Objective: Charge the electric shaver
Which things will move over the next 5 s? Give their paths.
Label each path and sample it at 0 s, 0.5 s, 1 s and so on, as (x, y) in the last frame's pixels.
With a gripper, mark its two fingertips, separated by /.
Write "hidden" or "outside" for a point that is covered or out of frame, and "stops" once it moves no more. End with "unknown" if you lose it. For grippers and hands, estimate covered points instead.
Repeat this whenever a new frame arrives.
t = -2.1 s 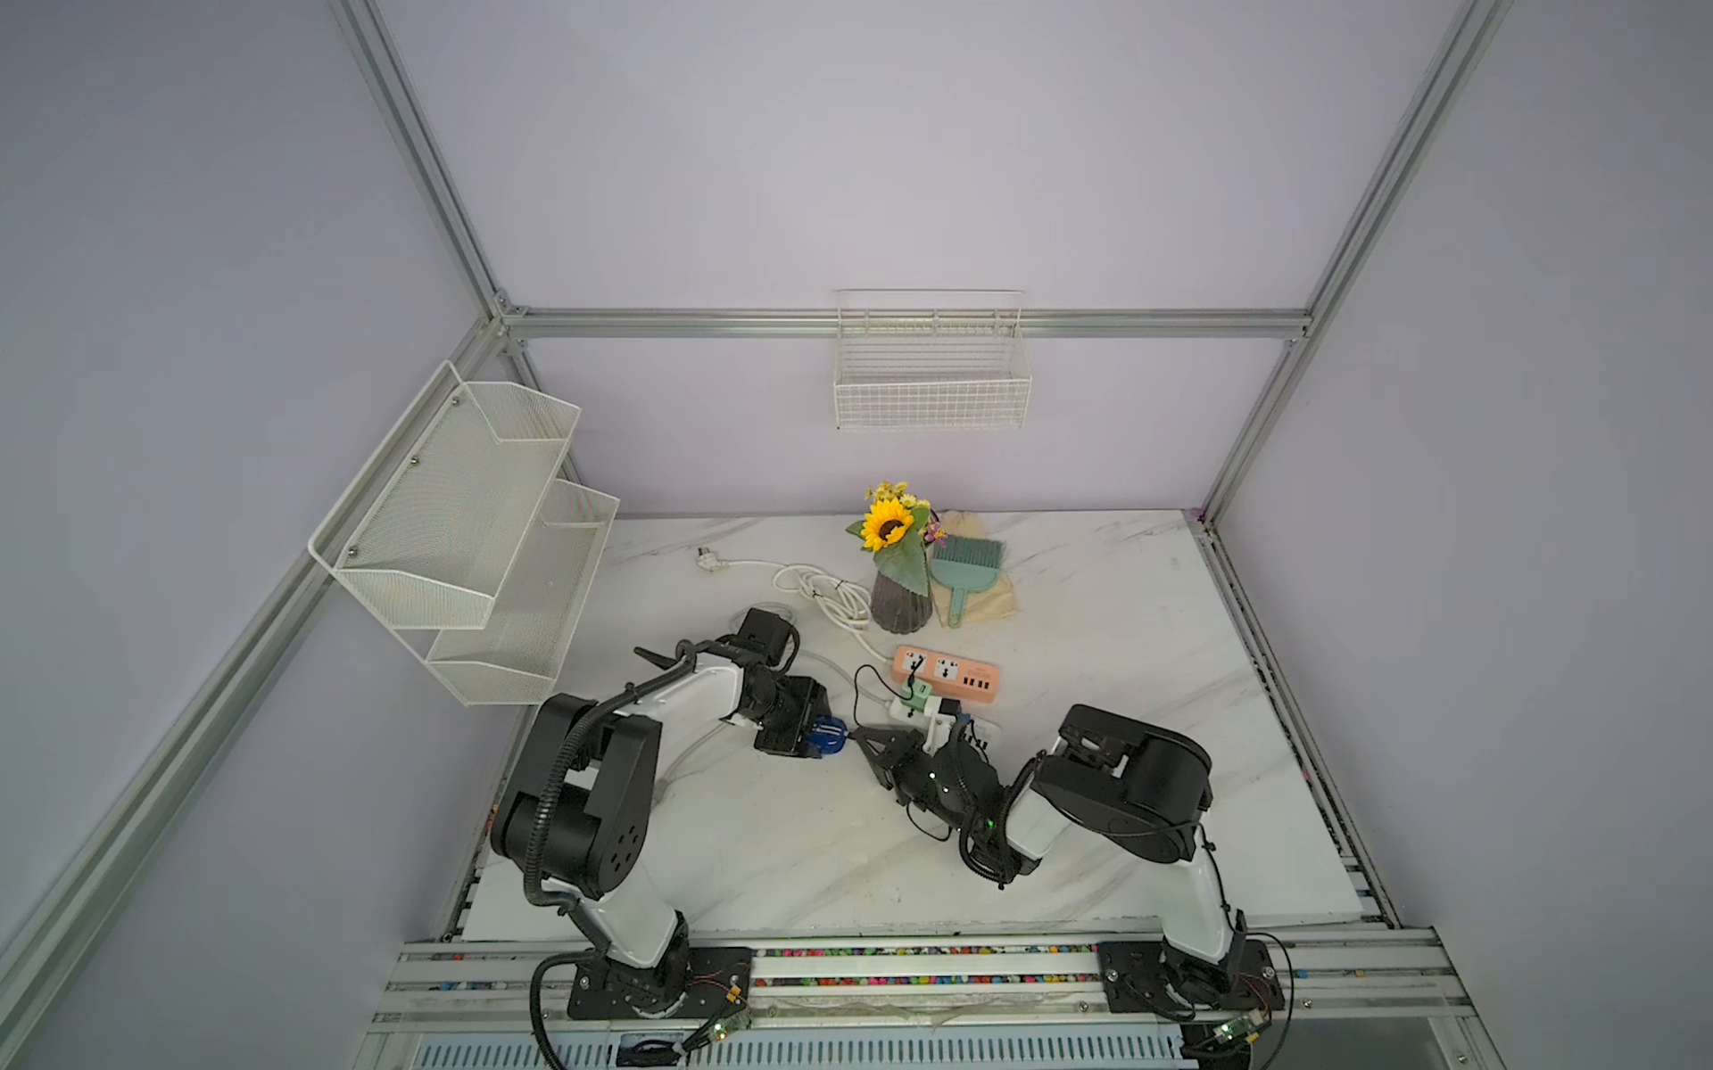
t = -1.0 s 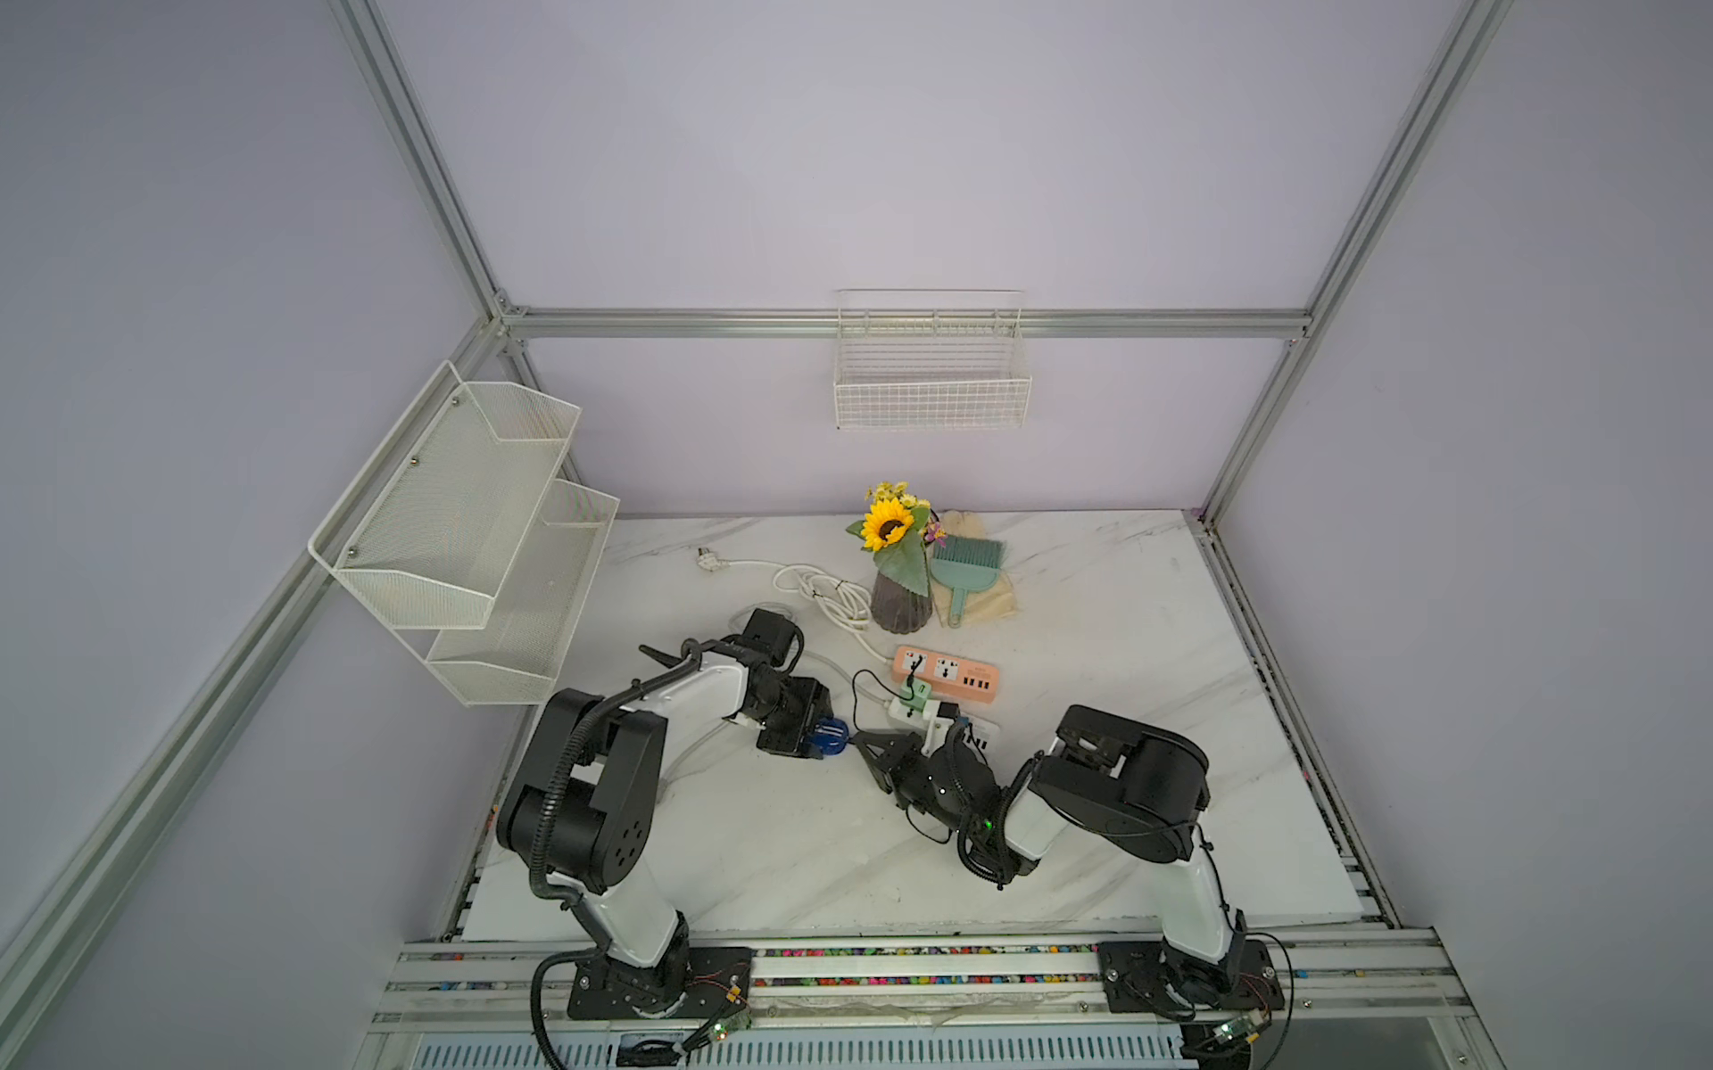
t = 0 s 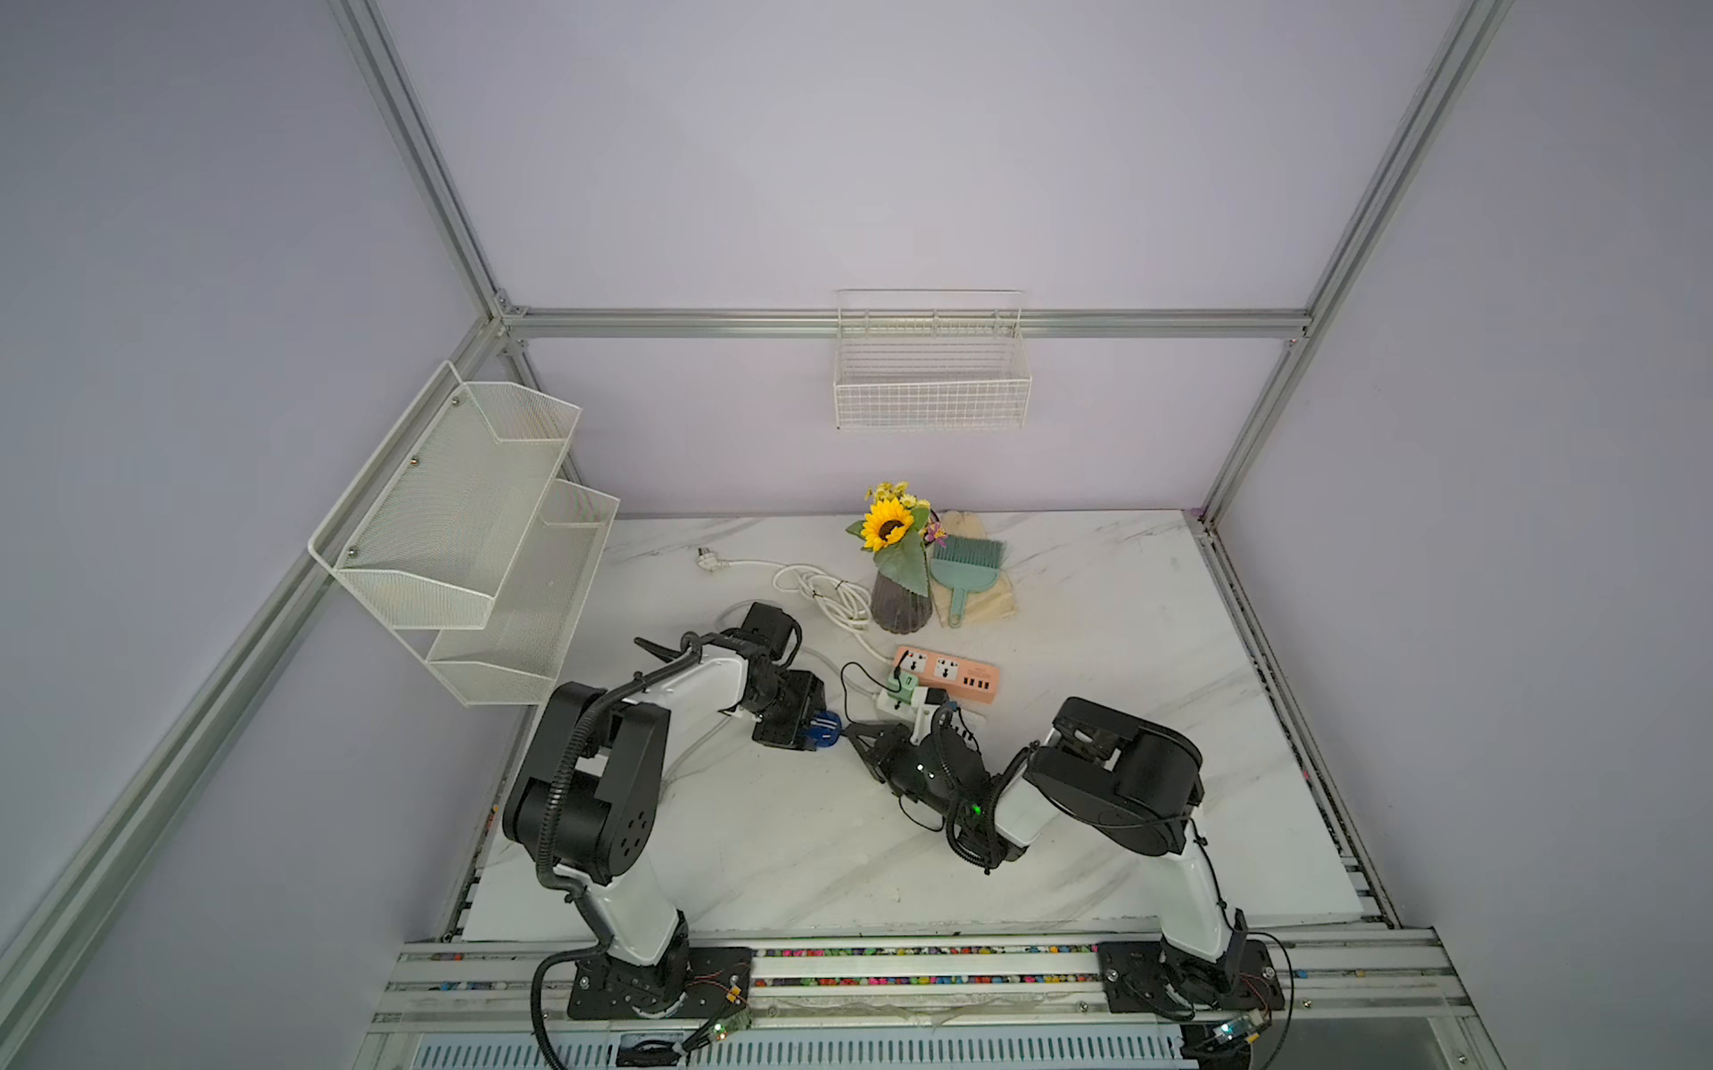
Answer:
blue electric shaver: (816, 728) (819, 722) (822, 717) (839, 718) (843, 713) (839, 723) (839, 733) (843, 741) stops
robot's left gripper: (819, 748)/(829, 713) (824, 746)/(833, 711) (827, 738)/(836, 704) (854, 741)/(860, 728) (850, 738)/(858, 721) (834, 730)/(848, 716) (826, 743)/(843, 733) (834, 747)/(852, 737) (841, 752)/(859, 742) stops
robot's right gripper: (845, 732)/(846, 734) (848, 729)/(849, 731) (843, 718)/(845, 719) (841, 723)/(843, 725) (874, 722)/(876, 724) (881, 717)/(884, 717) (870, 740)/(873, 738) stops

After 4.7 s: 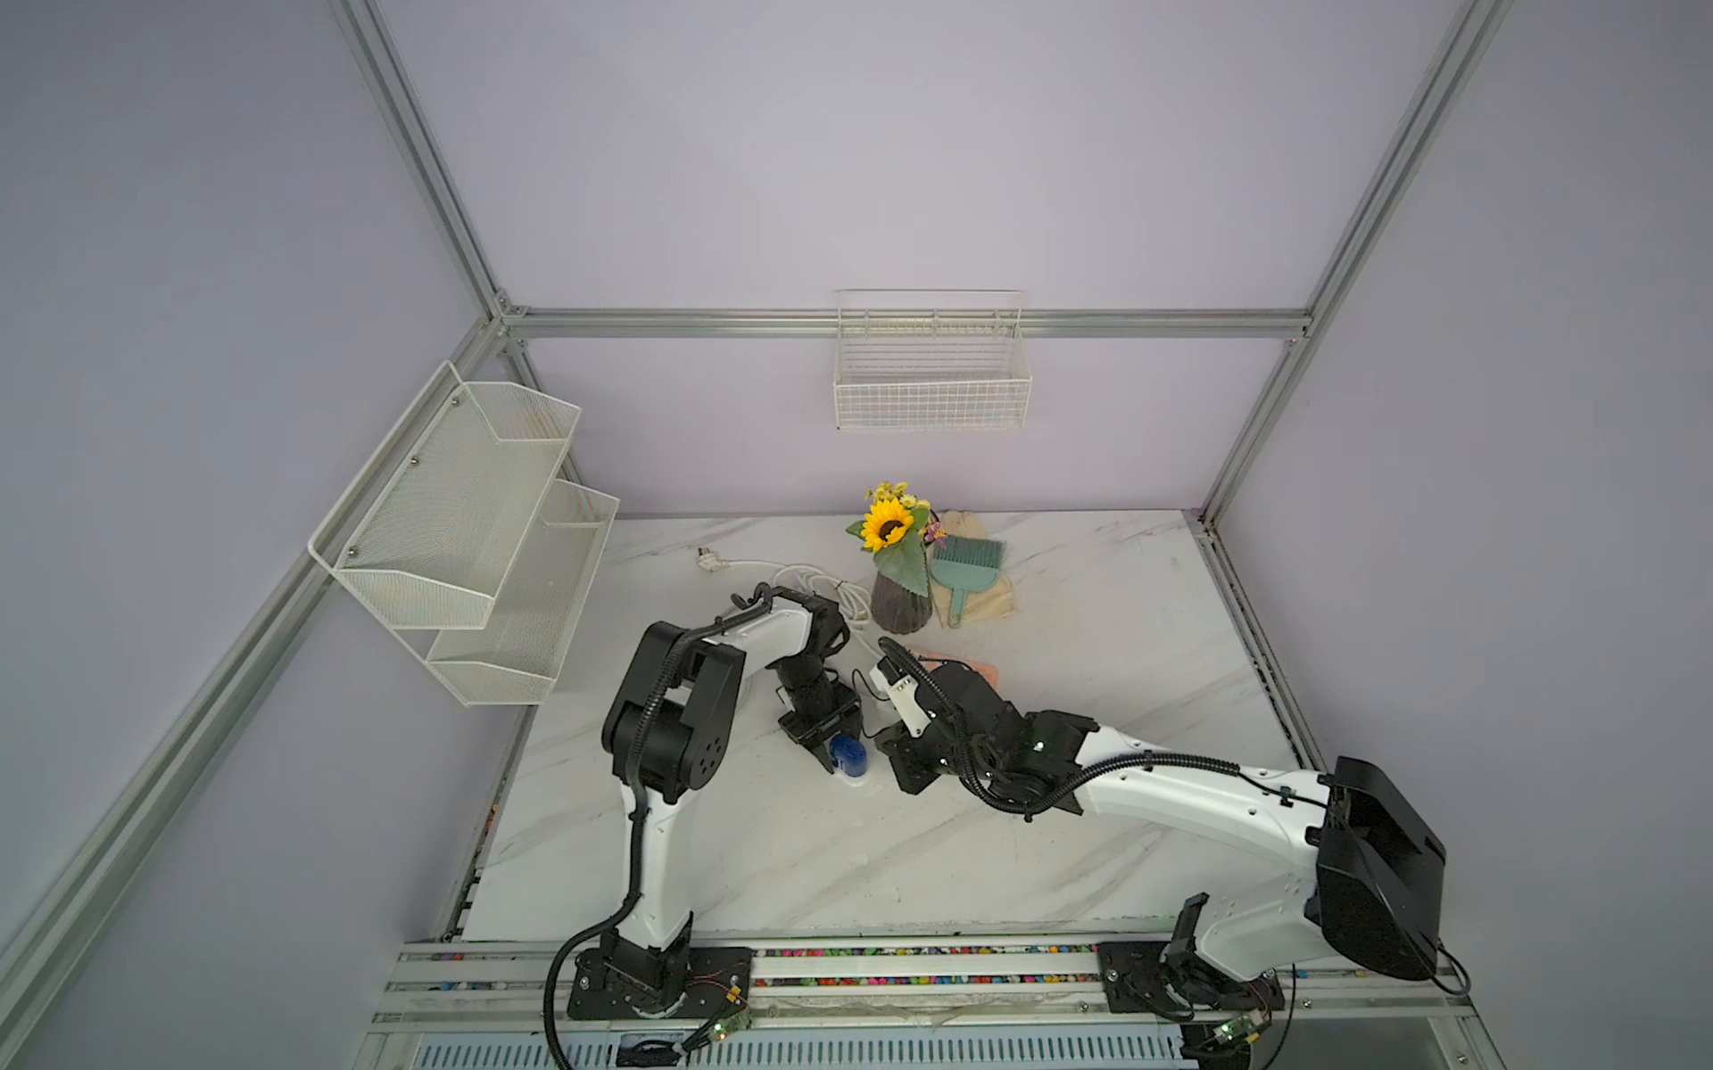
robot's right gripper: (877, 742)/(880, 740) (874, 745)/(878, 743) (850, 738)/(853, 736) stops

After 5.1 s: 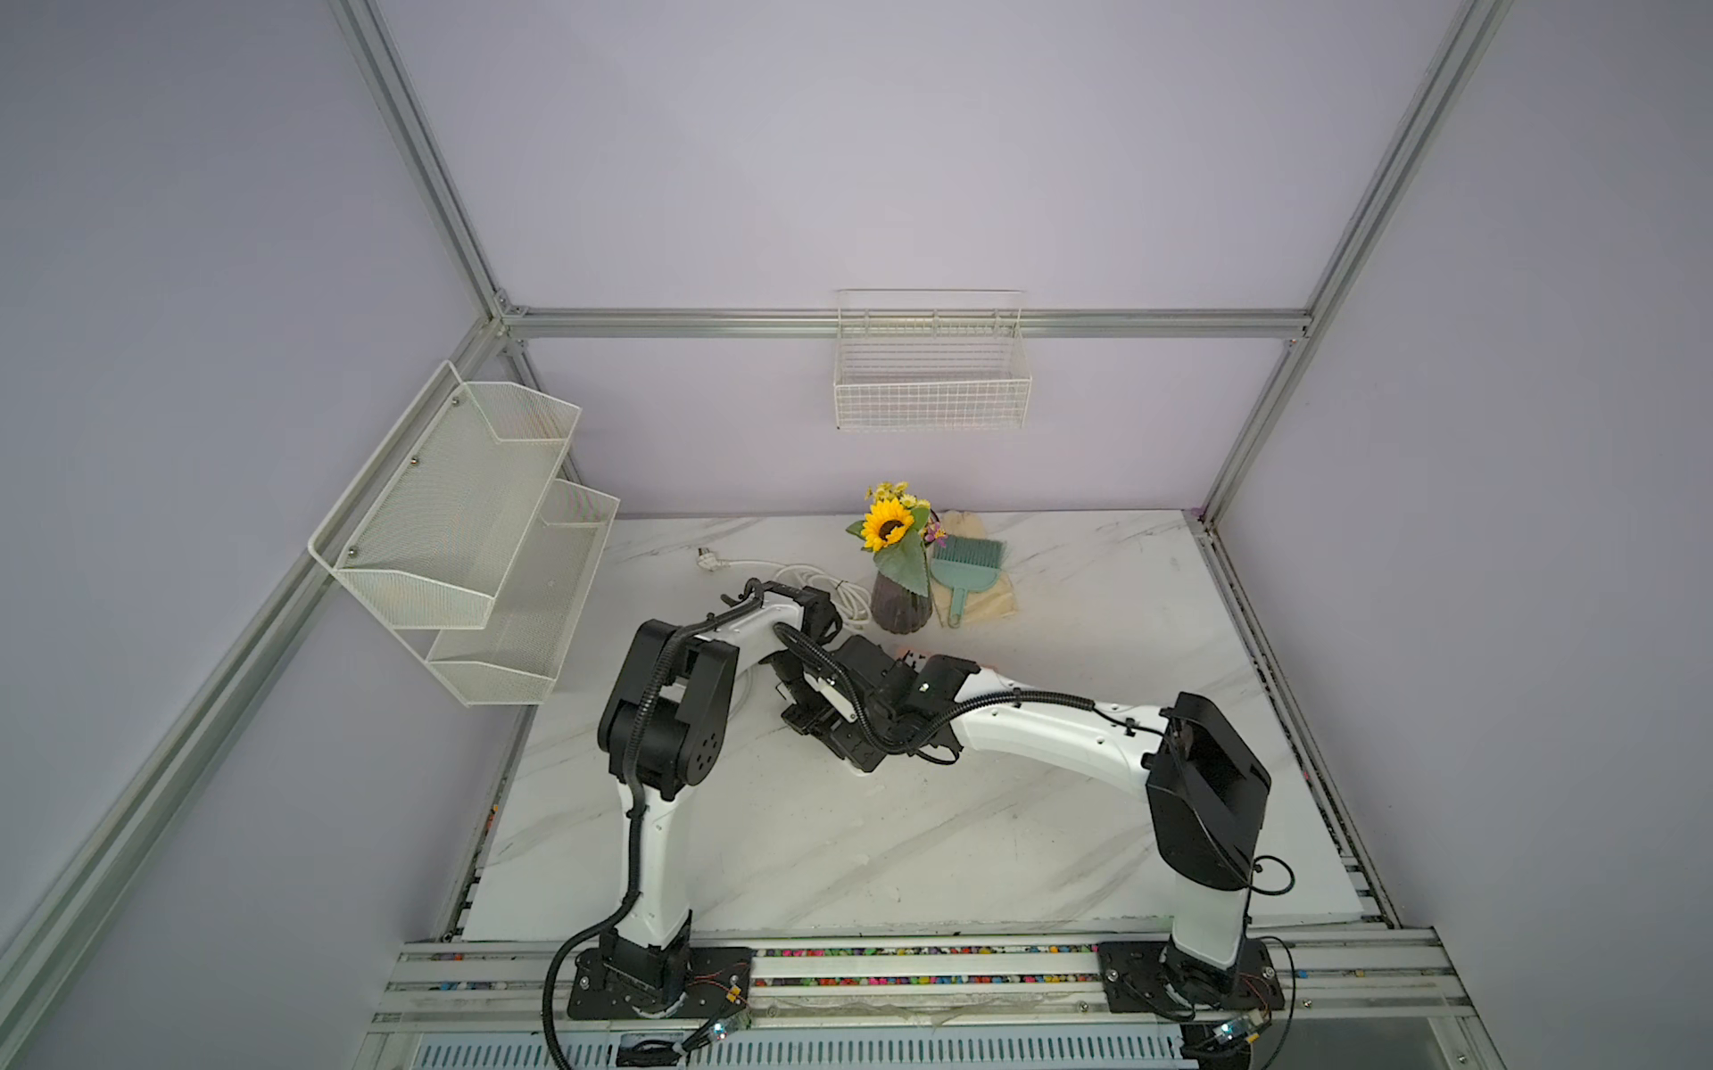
robot's left gripper: (846, 756)/(862, 741) (846, 756)/(862, 741) (846, 756)/(861, 740) (845, 755)/(861, 740) (842, 750)/(858, 734) (844, 748)/(859, 732) (847, 748)/(862, 733) (820, 730)/(836, 715) (812, 714)/(825, 698) stops
robot's right gripper: (852, 734)/(855, 731) (852, 732)/(854, 729) (851, 735)/(854, 732) (854, 737)/(856, 734) (849, 733)/(852, 730) (851, 733)/(854, 730) (863, 766)/(890, 746) (897, 757)/(927, 749) (918, 753)/(946, 749) (932, 752)/(960, 750) (961, 720)/(994, 725)

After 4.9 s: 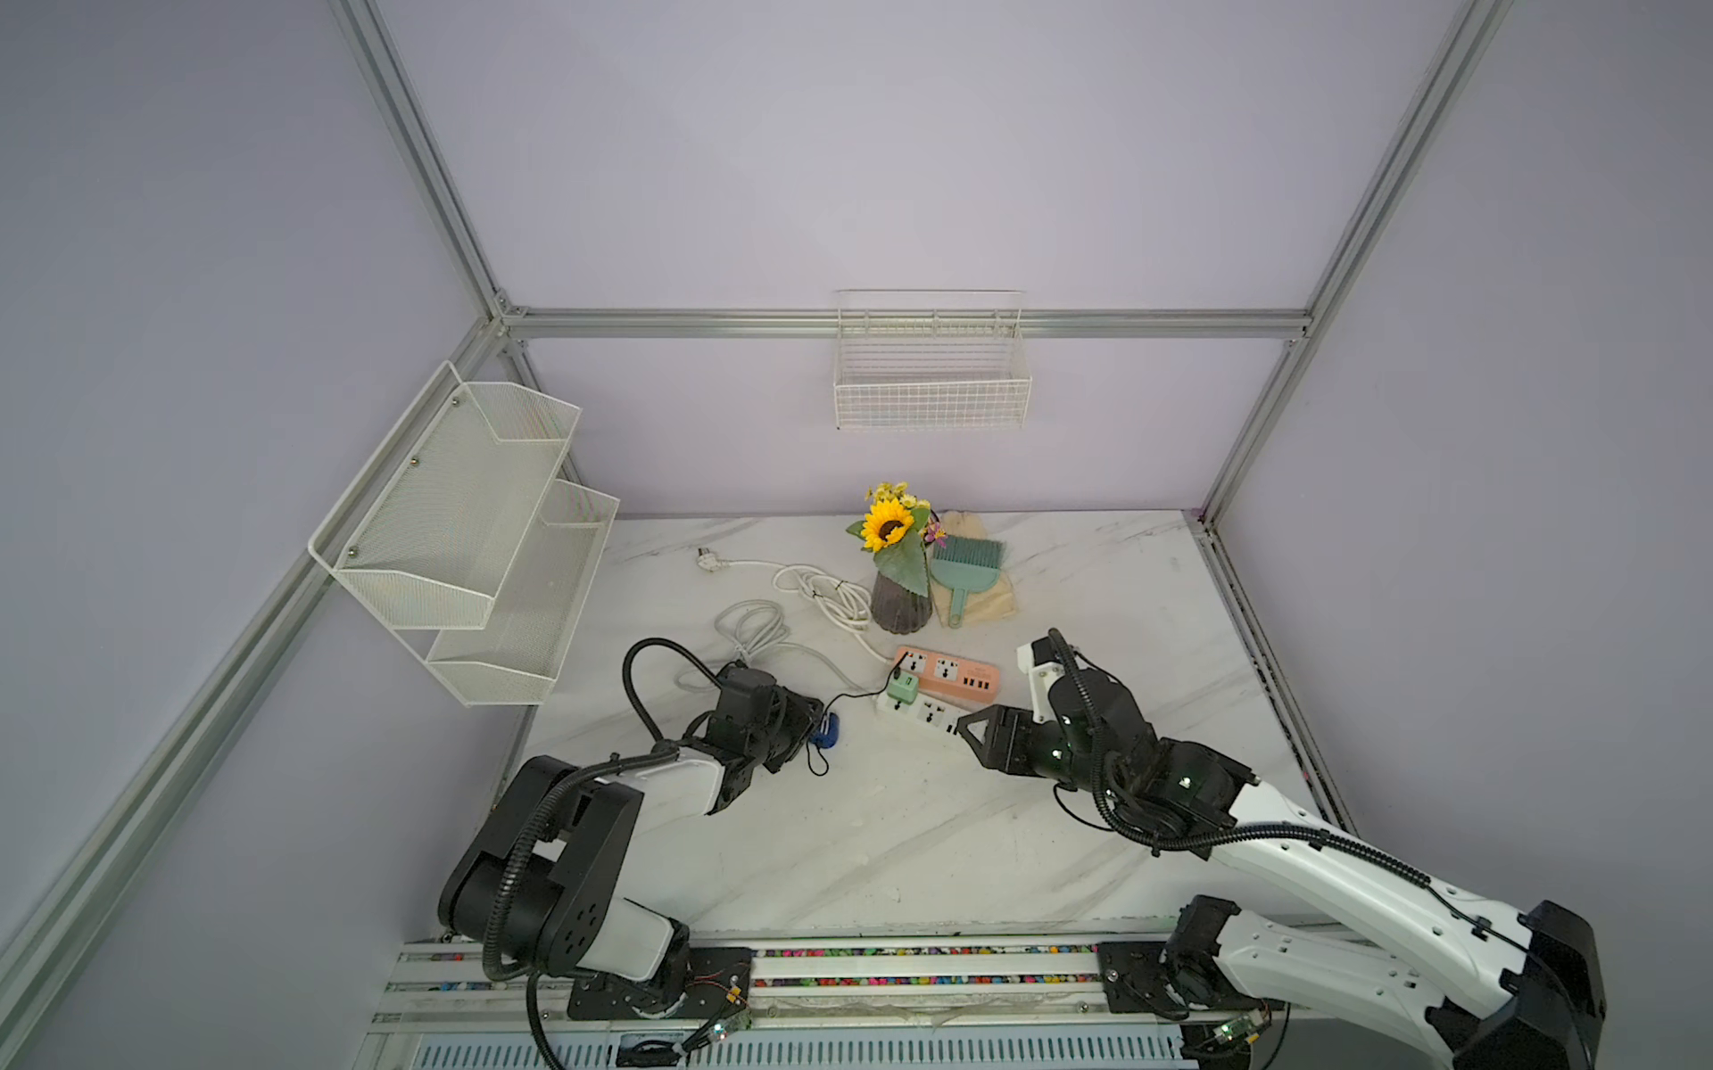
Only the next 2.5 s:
robot's left gripper: (808, 723)/(819, 707) (778, 744)/(816, 699) (708, 690)/(759, 645) (608, 720)/(658, 667) (579, 714)/(619, 657) (582, 711)/(621, 654)
robot's right gripper: (959, 723)/(991, 728) (971, 708)/(1005, 716) (1077, 611)/(1143, 640) (1077, 665)/(1140, 671) (1089, 655)/(1149, 664) (1097, 638)/(1158, 651)

